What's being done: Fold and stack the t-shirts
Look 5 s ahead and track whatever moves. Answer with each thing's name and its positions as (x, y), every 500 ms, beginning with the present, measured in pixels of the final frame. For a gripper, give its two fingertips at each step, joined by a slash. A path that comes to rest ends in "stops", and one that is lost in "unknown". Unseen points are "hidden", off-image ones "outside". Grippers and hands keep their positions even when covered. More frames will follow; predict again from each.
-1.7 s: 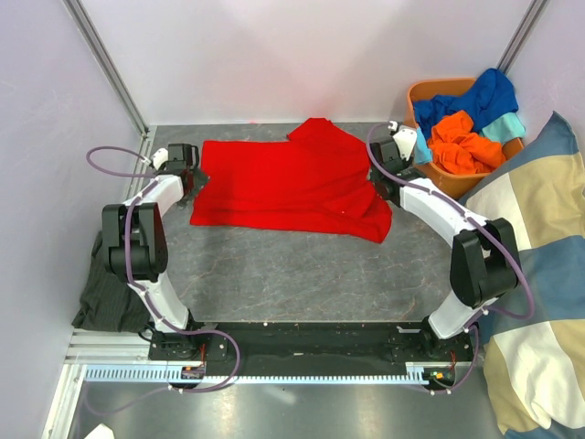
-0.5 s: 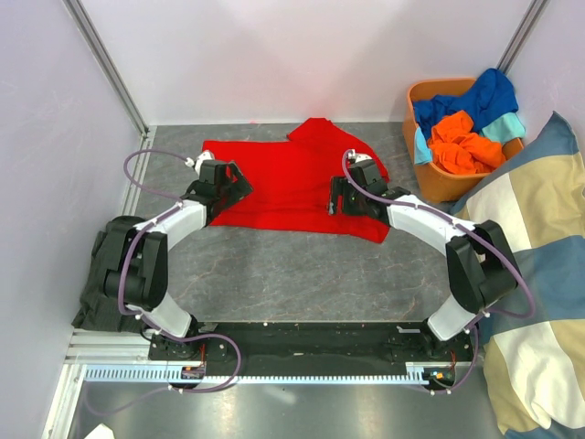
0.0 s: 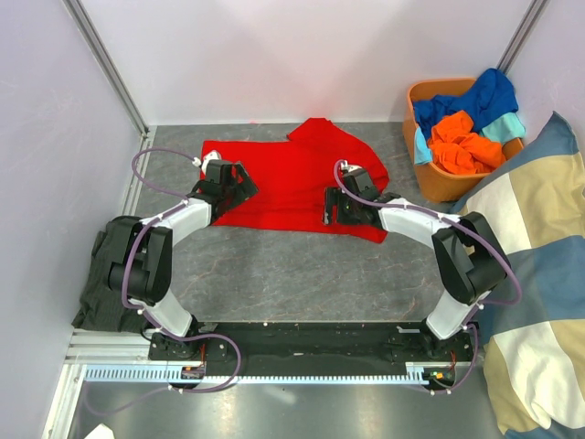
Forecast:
robot's left gripper: (234, 202)/(256, 188) (234, 205)/(257, 191) (234, 209)/(257, 195) (233, 213)/(256, 199) (235, 201)/(257, 187) (235, 206)/(257, 192) (234, 209)/(257, 195) (232, 201)/(254, 187) (214, 182)/(235, 167) (222, 213)/(244, 198) (225, 213)/(247, 198)

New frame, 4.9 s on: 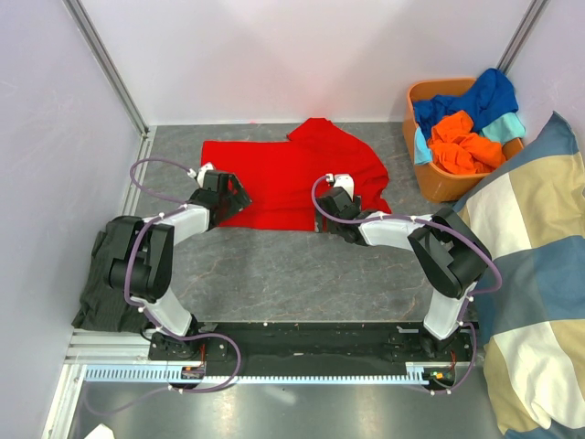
robot's left gripper: (226, 214)/(248, 200) (221, 201)/(243, 186) (215, 188)/(236, 173) (217, 208)/(239, 193) (221, 208)/(242, 193) (224, 209)/(245, 194) (222, 204)/(243, 189) (214, 198)/(235, 182) (212, 185)/(232, 169) (211, 170)/(231, 155) (201, 172)/(221, 156)

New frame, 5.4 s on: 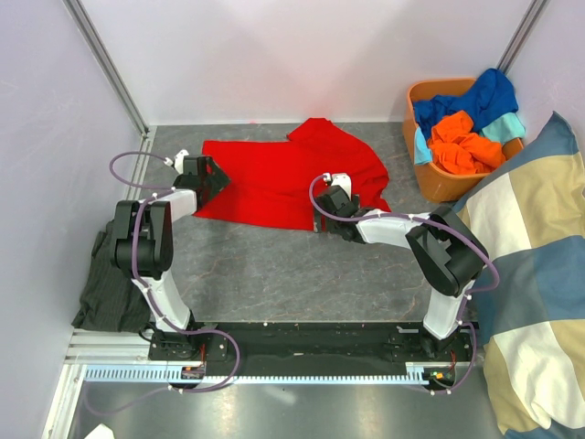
robot's left gripper: (207, 197)/(226, 180) (201, 206)/(221, 189) (194, 216)/(215, 198) (193, 217)/(209, 204) (195, 226)/(208, 215) (199, 221)/(205, 216) (199, 221)/(204, 217) (197, 218)/(203, 214) (197, 223)/(204, 218) (199, 224)/(204, 220) (201, 222)/(201, 222)

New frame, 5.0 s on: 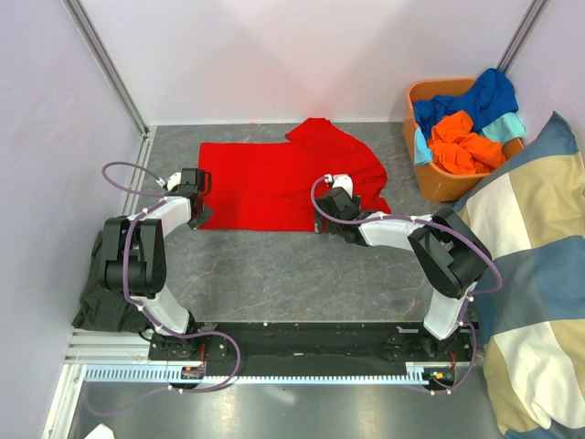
red t-shirt: (294, 183) (293, 185) (291, 187) (290, 190) (290, 192) stops
robot's left gripper: (201, 222)/(201, 222) (200, 219)/(200, 219) (198, 228)/(198, 228) (197, 231)/(197, 231) (199, 236)/(199, 236) (199, 236)/(199, 236) (200, 242)/(200, 242) (197, 245)/(197, 245) (191, 249)/(191, 249) (192, 248)/(192, 248) (194, 256)/(194, 256)
robot's right gripper: (322, 225)/(347, 222) (322, 225)/(347, 222) (322, 225)/(347, 222) (323, 233)/(349, 229) (305, 200)/(332, 195) (316, 182)/(342, 177) (315, 185)/(341, 180) (318, 184)/(344, 179) (319, 183)/(345, 179) stops

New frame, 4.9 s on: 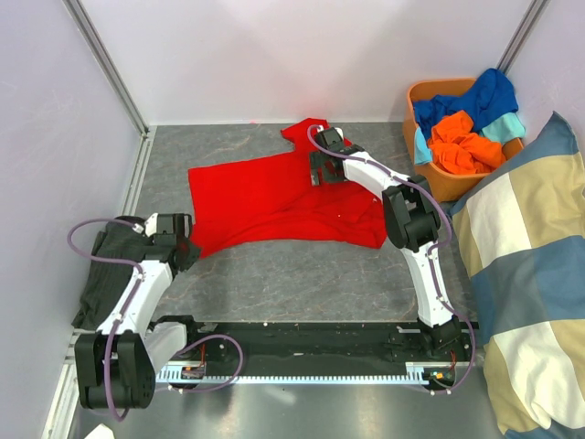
robot's left gripper: (195, 256)/(195, 256) (181, 248)/(183, 246) (192, 228)/(193, 227) (226, 186)/(227, 185) (219, 183)/(237, 172) (216, 184)/(233, 173) (215, 175)/(232, 164) (213, 175)/(229, 164) (216, 174)/(232, 162) (221, 171)/(237, 159) (221, 172)/(237, 161)
robot's right gripper: (322, 182)/(348, 178) (326, 180)/(352, 177) (327, 168)/(354, 166) (344, 206)/(372, 204) (345, 216)/(373, 215) (347, 221)/(375, 221) (355, 223)/(383, 224) (360, 225)/(388, 227) (344, 211)/(375, 210) (289, 241)/(315, 227) (251, 234)/(273, 215)

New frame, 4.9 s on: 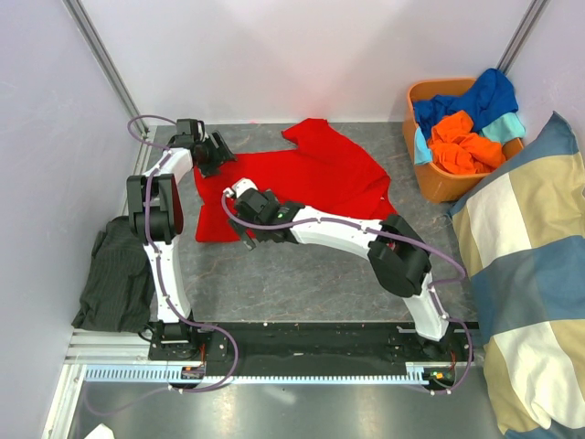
red t-shirt: (295, 190) (295, 191) (296, 192) (298, 194) (300, 198) (300, 199) (300, 199) (300, 199) (298, 202) (290, 215) (289, 218)
robot's left gripper: (221, 172)/(237, 160) (220, 172)/(236, 160) (216, 172)/(231, 160) (216, 173)/(231, 161) (215, 178)/(230, 166) (209, 155)/(224, 142) (209, 156)/(224, 142) (198, 159)/(212, 144) (197, 166)/(211, 151) stops
robot's right gripper: (251, 236)/(275, 218) (248, 226)/(269, 207) (251, 234)/(272, 215) (262, 252)/(283, 234) (261, 260)/(282, 241) (270, 279)/(290, 257) (252, 262)/(273, 239) (231, 249)/(250, 227) (233, 261)/(251, 238) (227, 281)/(242, 256) (249, 226)/(275, 205)

